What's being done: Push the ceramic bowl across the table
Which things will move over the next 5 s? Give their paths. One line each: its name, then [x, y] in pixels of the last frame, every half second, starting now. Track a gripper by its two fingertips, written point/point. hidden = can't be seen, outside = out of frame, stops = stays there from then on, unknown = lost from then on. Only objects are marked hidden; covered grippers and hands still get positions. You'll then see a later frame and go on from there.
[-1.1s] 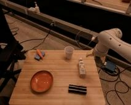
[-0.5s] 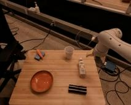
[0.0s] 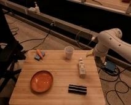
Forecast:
orange ceramic bowl: [42, 82] [42, 82] [42, 82] [42, 82] [42, 82] [42, 82] [42, 82] [42, 82] [42, 82] [40, 82] [37, 82]
robot's right gripper: [89, 57]/[104, 62] [89, 57]/[104, 62] [93, 59]/[100, 61] [92, 60]/[93, 60] [82, 61]/[83, 61] [71, 68]/[72, 68] [68, 71]/[69, 71] [66, 72]/[67, 72] [61, 76]/[61, 76] [58, 81]/[59, 80] [52, 82]/[53, 82]

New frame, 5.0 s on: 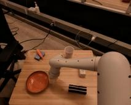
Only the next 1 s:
orange ceramic bowl: [37, 82] [29, 82] [23, 82]
robot's right gripper: [52, 82]/[53, 82] [40, 84]/[41, 84] [33, 84]/[34, 84]

